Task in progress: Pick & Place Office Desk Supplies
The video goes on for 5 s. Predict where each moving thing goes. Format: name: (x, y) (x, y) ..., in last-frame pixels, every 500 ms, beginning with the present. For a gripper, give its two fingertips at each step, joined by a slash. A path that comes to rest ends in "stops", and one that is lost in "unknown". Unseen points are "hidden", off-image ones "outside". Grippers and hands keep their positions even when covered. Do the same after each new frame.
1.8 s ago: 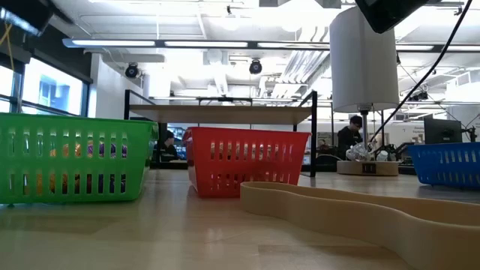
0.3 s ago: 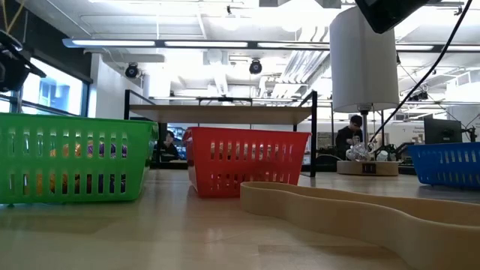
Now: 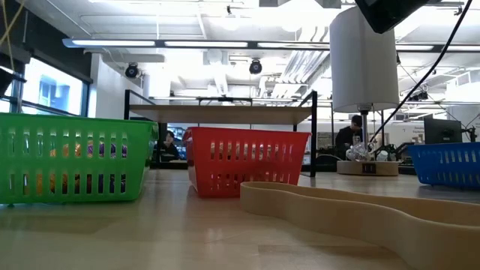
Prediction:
red rubber band: hidden hidden hidden hidden hidden (57, 67) (103, 105) (107, 146) stops
robot's left gripper: outside outside outside outside outside (90, 51)/(90, 49) (123, 98)/(124, 96) (114, 105)/(121, 91) (106, 73)/(107, 50) (83, 70)/(80, 43) (84, 87)/(82, 51)

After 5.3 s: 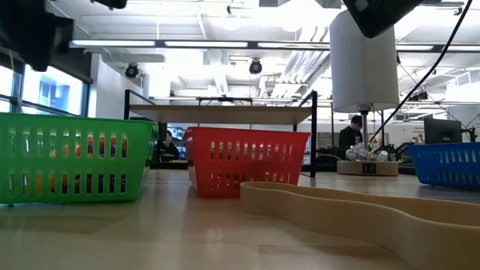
robot's left gripper: (42, 68)/(34, 11) outside outside outside outside outside outside outside outside outside outside

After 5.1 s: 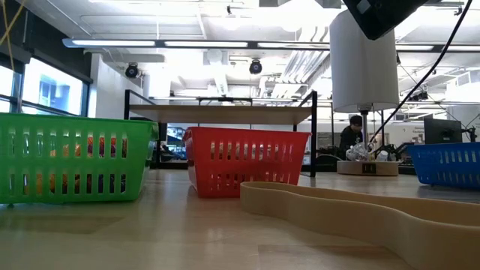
flat yellow box: hidden hidden (168, 3) (222, 44) (226, 90) (226, 122) (232, 136) (236, 143) stops
red plastic basket: (245, 161) (245, 161) (245, 161) (245, 161) (245, 161) (233, 161) stops
robot's left gripper: outside outside outside (248, 45)/(253, 16) (227, 103)/(235, 82) (216, 122)/(227, 101) (231, 84)/(238, 56) outside (122, 80)/(118, 60) (91, 77)/(84, 57) (92, 75)/(85, 56)
robot's right gripper: outside outside outside outside outside outside outside outside outside outside/(413, 103) outside/(434, 184)

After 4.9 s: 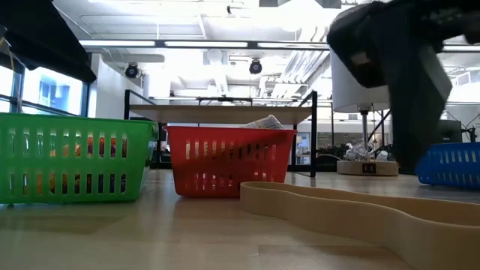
large tan rubber band: (375, 219) (375, 219) (376, 220) (355, 159) (428, 113) (452, 86) (458, 93) (460, 113) (457, 140) (456, 143) (456, 146)
robot's left gripper: (92, 75)/(85, 56) (93, 75)/(85, 56) (93, 75)/(86, 56) (93, 75)/(86, 57) (93, 76)/(85, 58) (93, 76)/(85, 58) (90, 95)/(82, 82) (88, 103)/(80, 92) stops
robot's right gripper: outside/(428, 162) outside/(452, 234) outside (462, 158)/(461, 158) (446, 53)/(446, 53) (452, 38)/(452, 38) (451, 36)/(451, 36) outside outside outside outside

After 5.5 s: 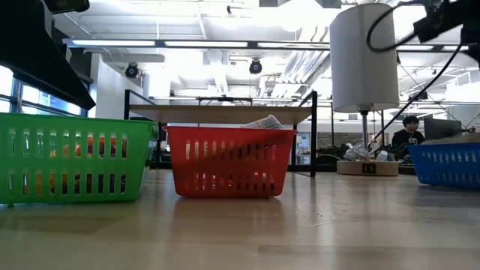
large tan rubber band: (455, 149) (455, 157) (455, 157) (455, 157) (456, 157) (461, 157) (467, 154) (406, 85) (332, 38) (294, 60) (279, 80)
blue plastic basket: (453, 165) (453, 165) (453, 165) (453, 165) (454, 165) (459, 165) (465, 161) (404, 91) (330, 43) (293, 65) (278, 85)
robot's right gripper: outside outside outside outside outside outside outside outside (343, 19)/(343, 19) (287, 34)/(287, 34) (281, 82)/(281, 82)

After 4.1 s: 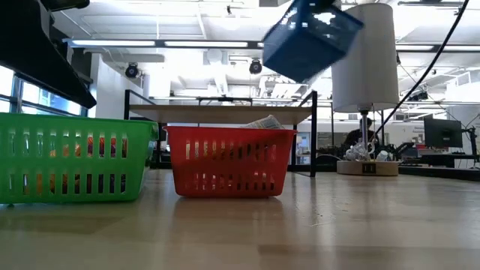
large tan rubber band: (313, 36) (289, 66) (279, 80) (277, 84) stops
blue plastic basket: (311, 40) (288, 71) (278, 86) (277, 90) stops
green plastic basket: (73, 158) (73, 158) (73, 158) (73, 158) (73, 158) (73, 158) (73, 158) (73, 158) (73, 158) (72, 157) (70, 131)
robot's left gripper: (91, 101)/(81, 92) (93, 100)/(79, 93) (95, 99)/(81, 93) (104, 102)/(94, 97) (104, 102)/(94, 97) (120, 46)/(104, 28) outside (47, 97)/outside (37, 144)/outside (9, 169)/outside (8, 142)/(7, 142)
robot's right gripper: (325, 17)/(325, 17) (281, 46)/(281, 46) (280, 85)/(280, 85) (271, 85)/(271, 85) (270, 84)/(269, 83) (271, 44)/(270, 47) (310, 13)/(304, 23) outside/(319, 3) outside/(319, 7) outside/(336, 6) outside

